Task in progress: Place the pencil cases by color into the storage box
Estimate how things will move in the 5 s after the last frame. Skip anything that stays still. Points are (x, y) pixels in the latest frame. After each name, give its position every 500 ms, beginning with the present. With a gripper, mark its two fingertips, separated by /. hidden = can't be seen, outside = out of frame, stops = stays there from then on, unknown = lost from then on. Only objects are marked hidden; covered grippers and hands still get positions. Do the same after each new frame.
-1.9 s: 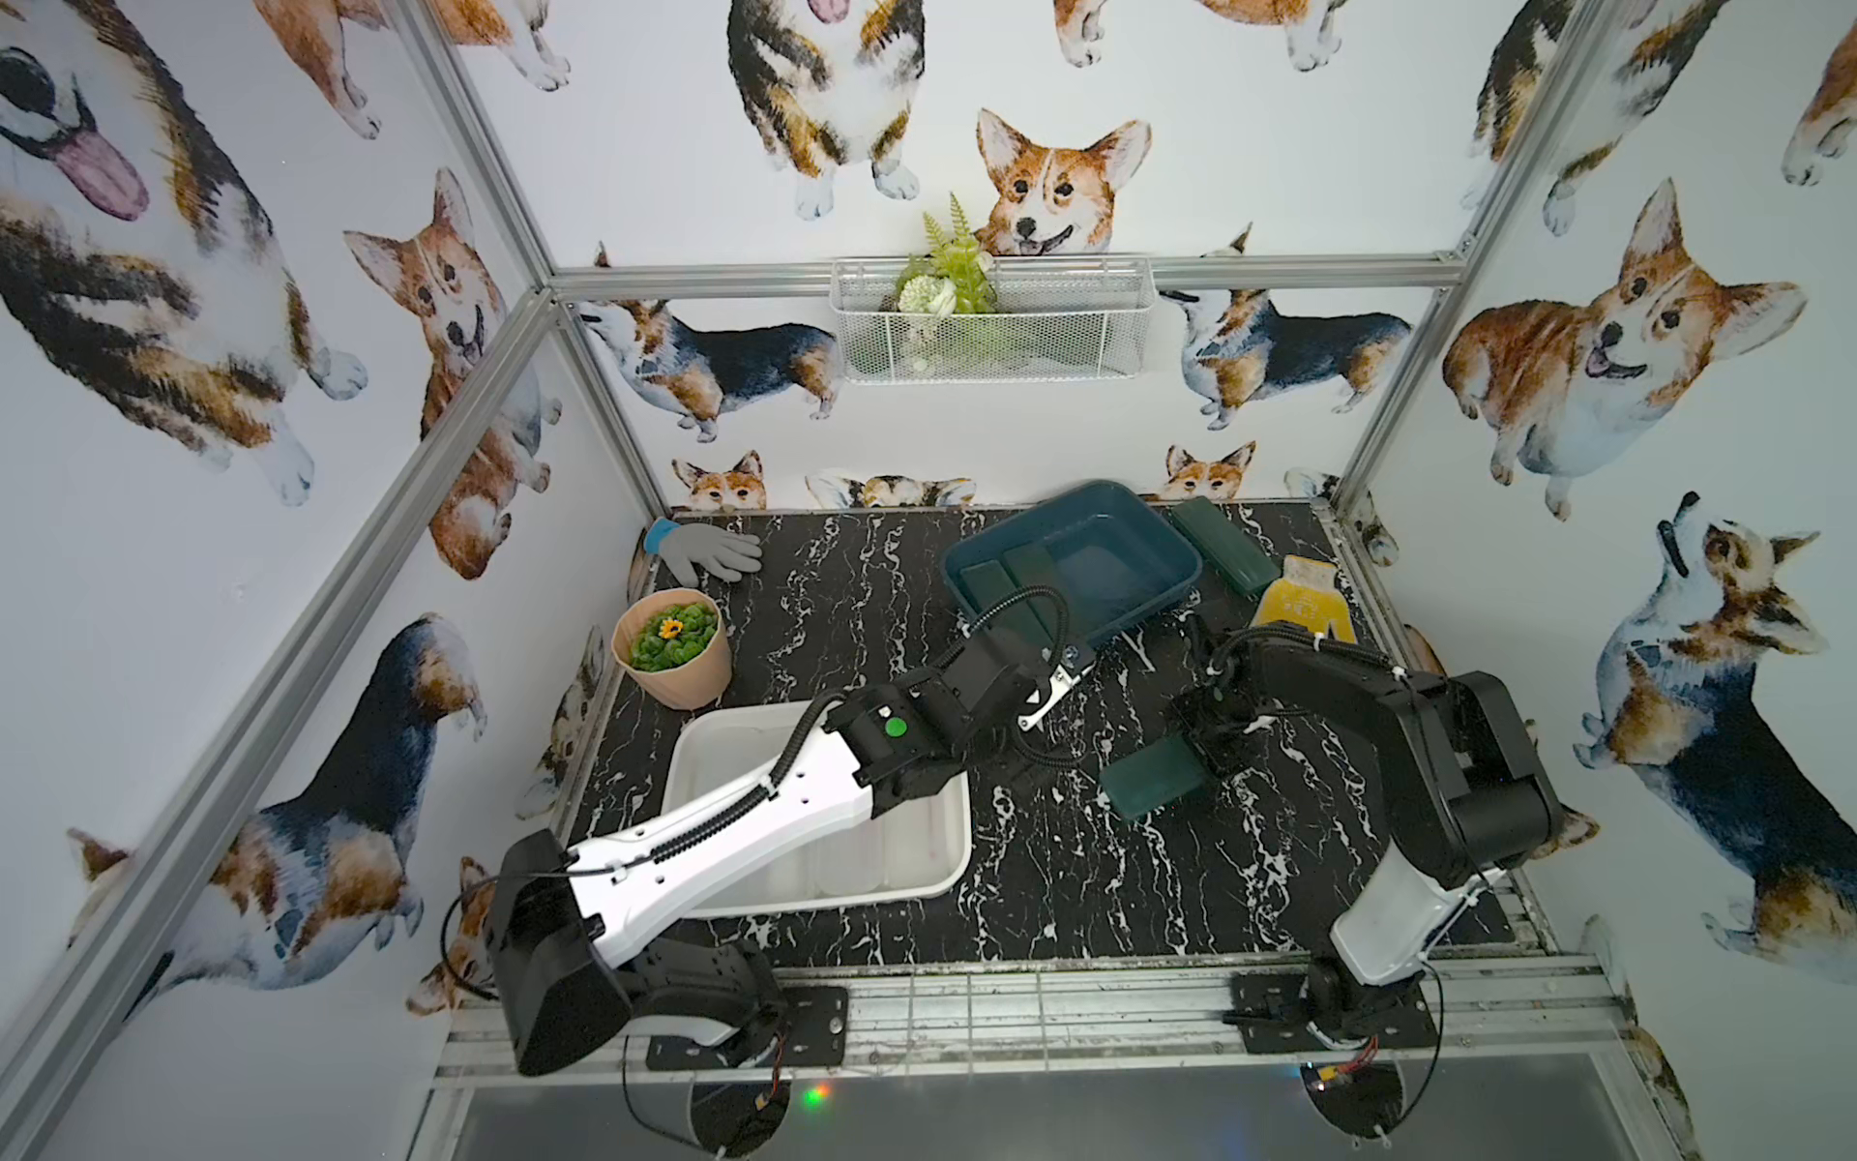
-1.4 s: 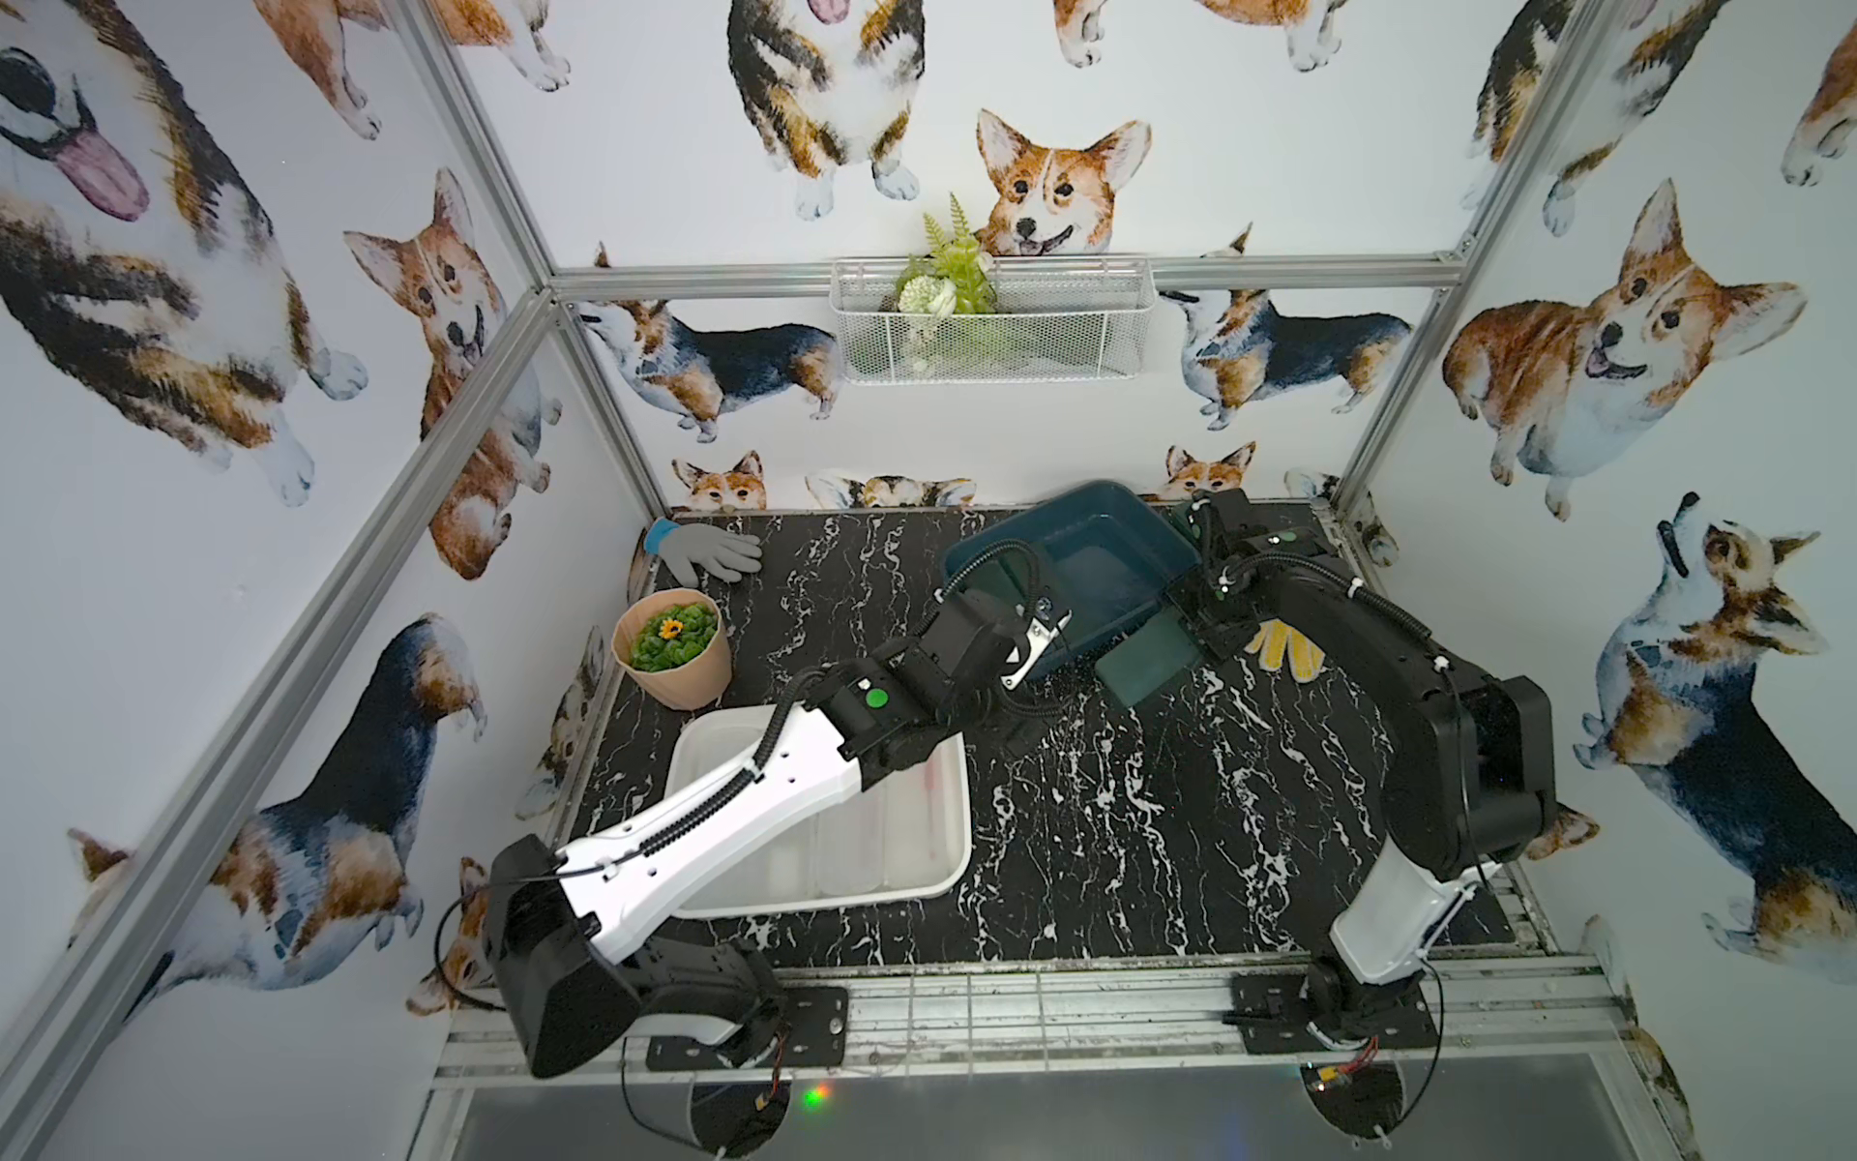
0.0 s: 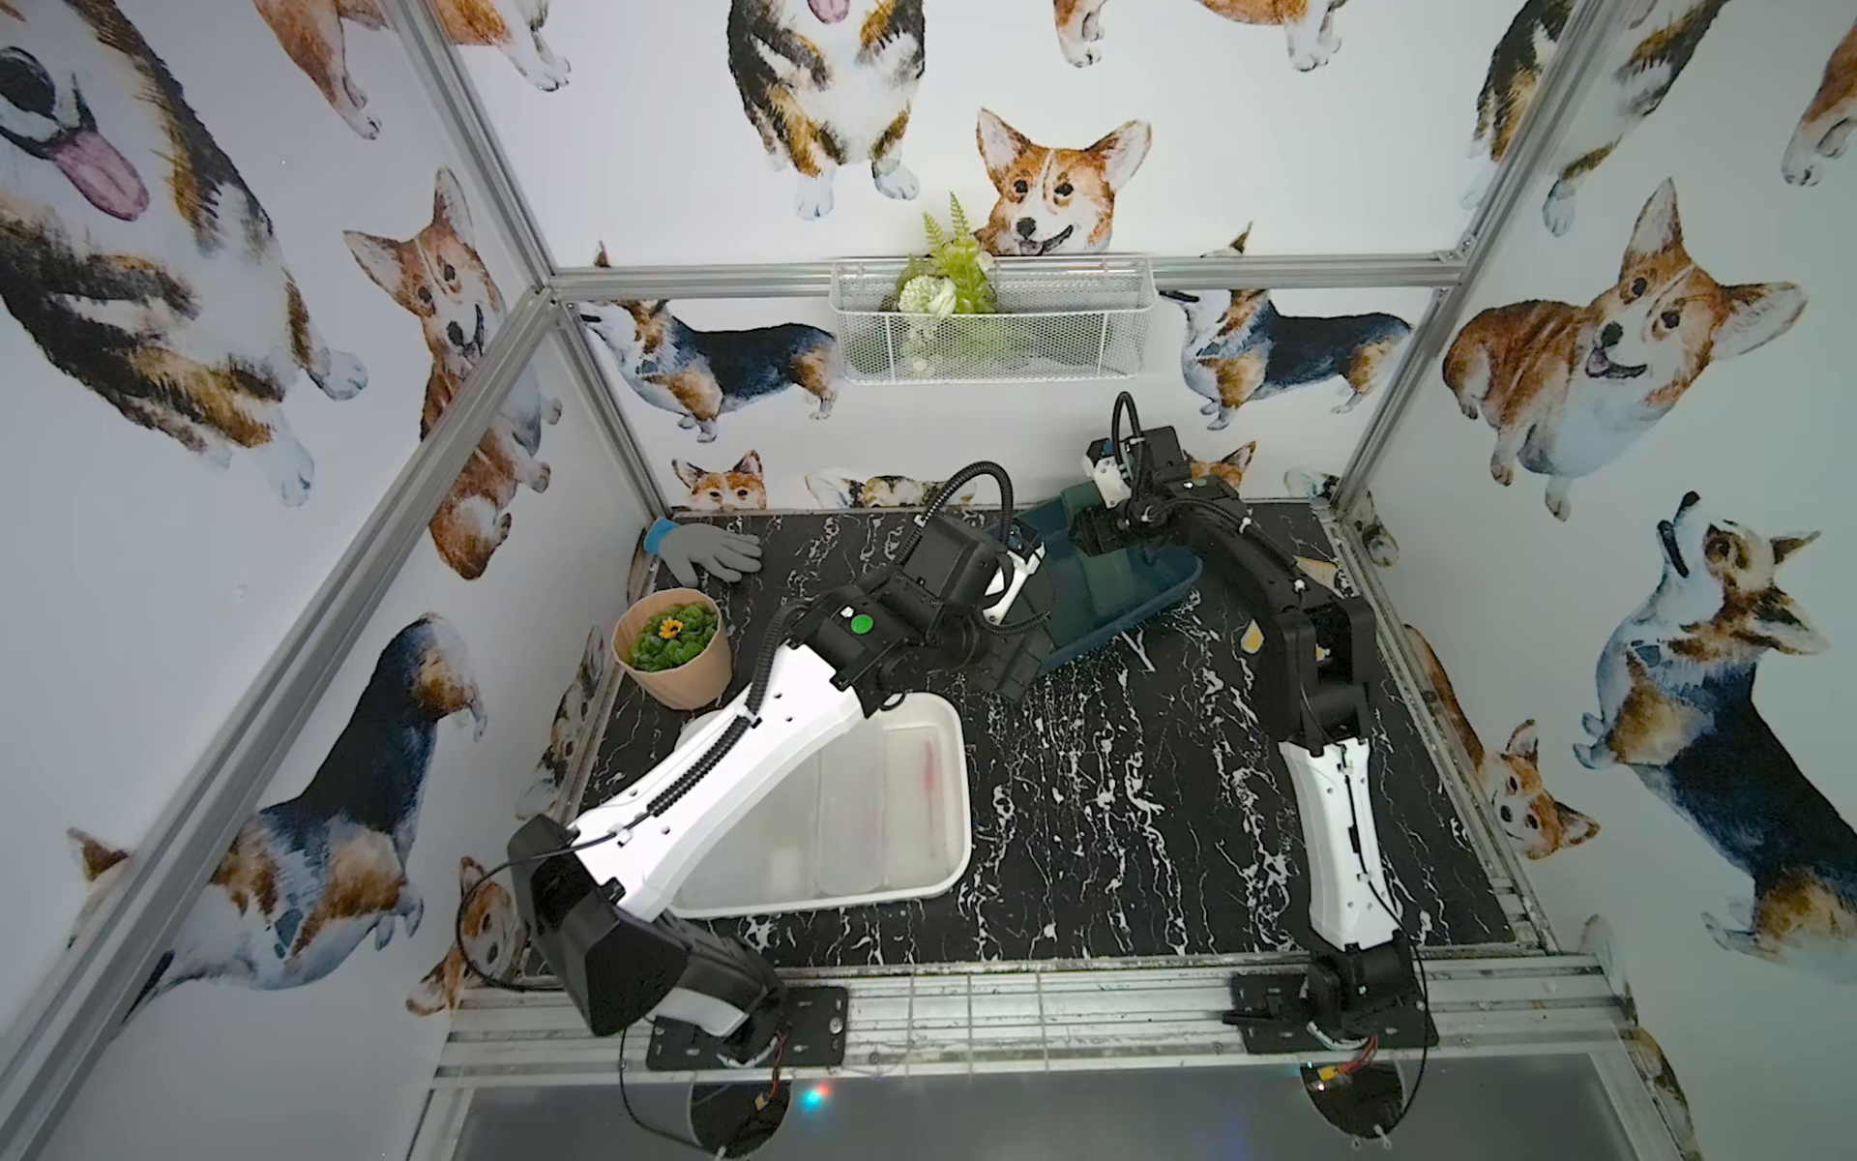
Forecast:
dark green pencil case: (1085, 551) (1095, 597) (1102, 615) (1109, 625) stops
teal storage box: (1077, 589) (1089, 606) (1092, 614) stops
robot's right gripper: (1074, 535)/(1109, 523) (1066, 580)/(1101, 564) (1077, 596)/(1117, 589) (1090, 597)/(1133, 603) (1099, 606)/(1140, 616) (1088, 612)/(1132, 625) (1088, 566)/(1140, 579) (1206, 510)/(1261, 520) (1217, 536)/(1266, 532) (1220, 535)/(1265, 530) (1211, 549)/(1252, 537)

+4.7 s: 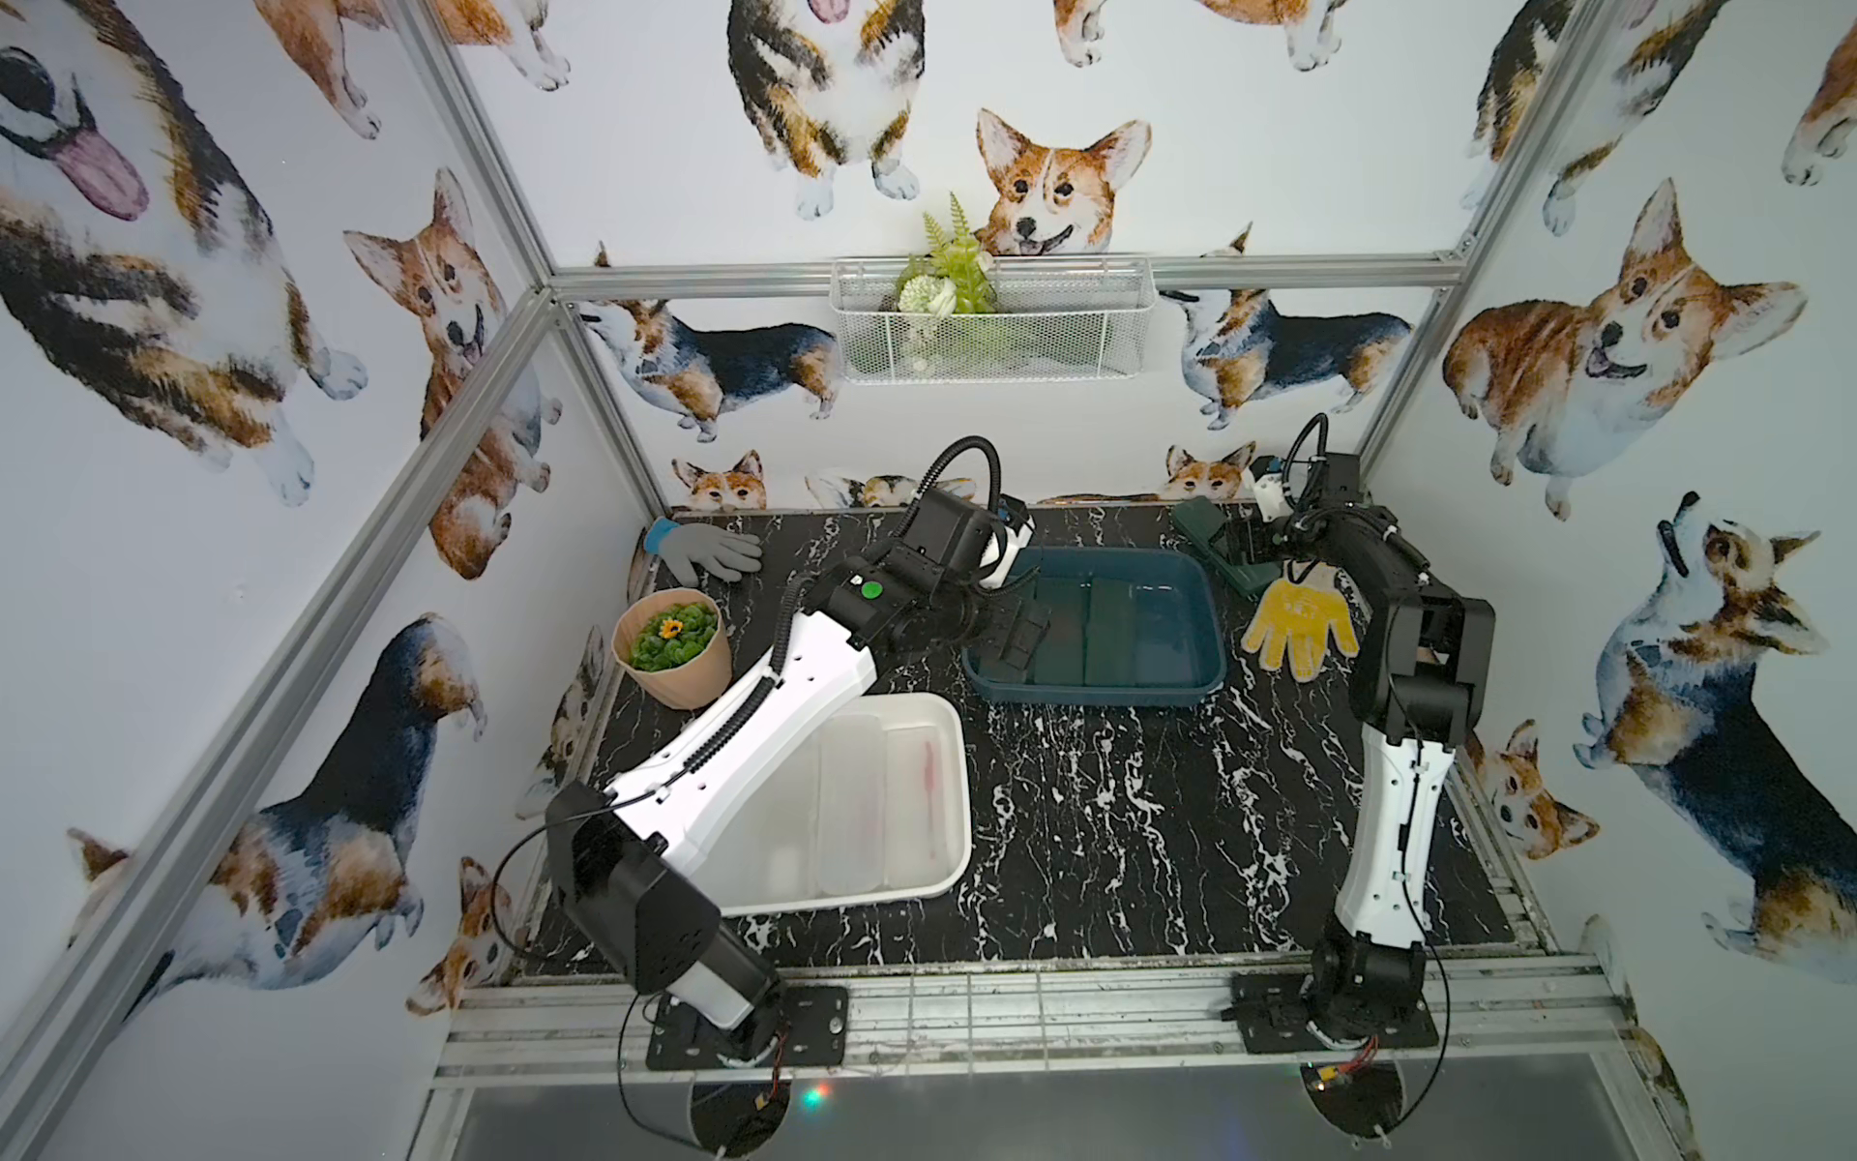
dark green pencil case: (1225, 549) (1225, 549) (1222, 542) (1230, 496) (1222, 514) (1206, 566) (1195, 601) (1184, 636) stops
robot's left gripper: (975, 596)/(1045, 629) (993, 592)/(1059, 626) (996, 592)/(1063, 626) (982, 584)/(1051, 617) (915, 615)/(989, 648) (898, 636)/(971, 672) (904, 646)/(974, 683) (904, 648)/(975, 682) (905, 648)/(976, 681) (904, 638)/(975, 670) (908, 624)/(978, 656)
robot's right gripper: (1214, 542)/(1256, 535) (1212, 554)/(1253, 540) (1213, 564)/(1243, 552) (1229, 504)/(1266, 496) (1177, 501)/(1221, 506) (1181, 604)/(1230, 618) (1165, 642)/(1215, 652) (1154, 655)/(1204, 664) (1150, 649)/(1199, 654) (1164, 644)/(1212, 642) (1156, 639)/(1202, 638)

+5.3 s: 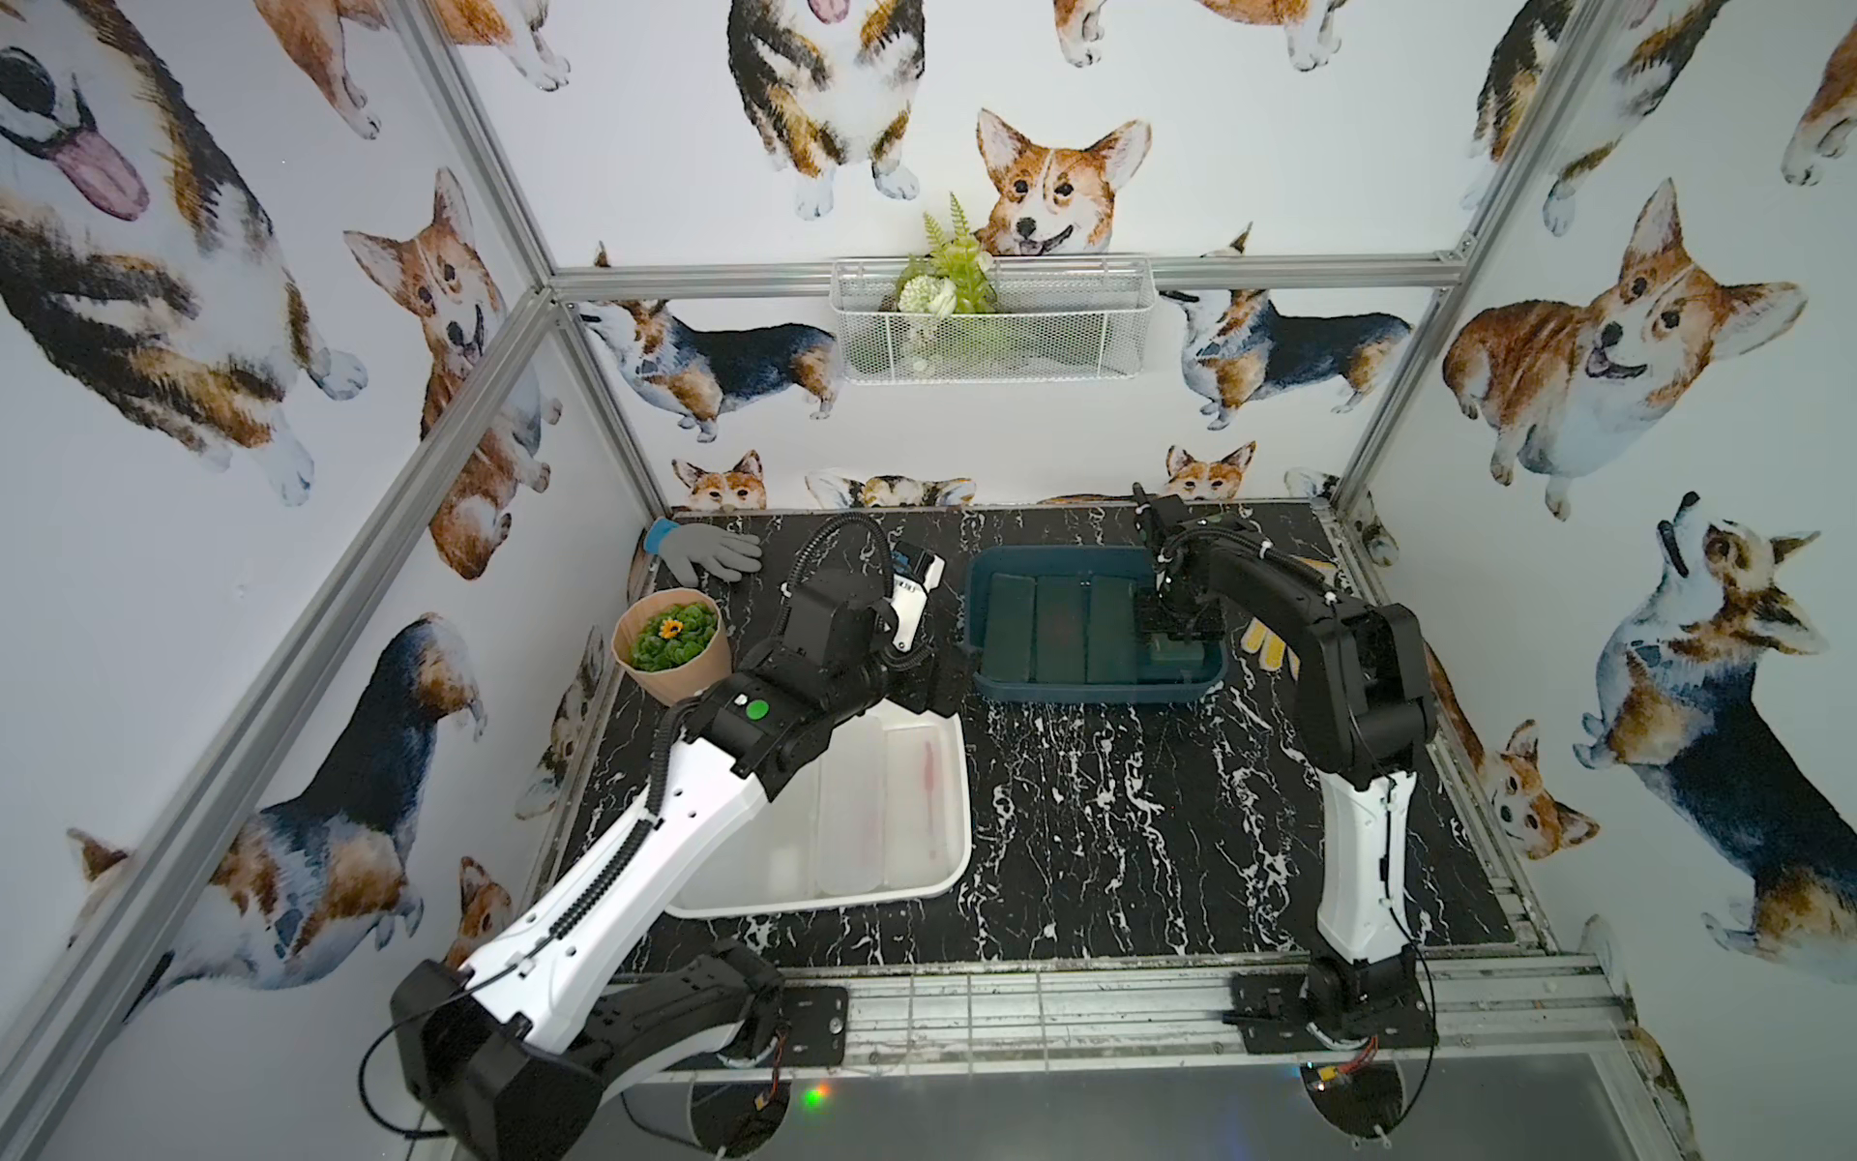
white storage box with translucent cases: (815, 804) (815, 804) (815, 804) (815, 804) (815, 804) (815, 804) (814, 799) (810, 775) (813, 755) stops
robot's left gripper: (908, 622)/(979, 654) (907, 623)/(978, 656) (874, 615)/(947, 636) (762, 569)/(839, 563) (731, 684)/(806, 672) (710, 753)/(786, 738) (718, 723)/(792, 710) (729, 692)/(801, 684) (741, 675)/(810, 668) stops
robot's right gripper: (1149, 639)/(1194, 639) (1148, 651)/(1192, 649) (1134, 628)/(1192, 626) (1169, 575)/(1240, 571) (1231, 663)/(1309, 655) (1222, 700)/(1297, 694) (1241, 703)/(1318, 704) (1234, 667)/(1305, 667) stops

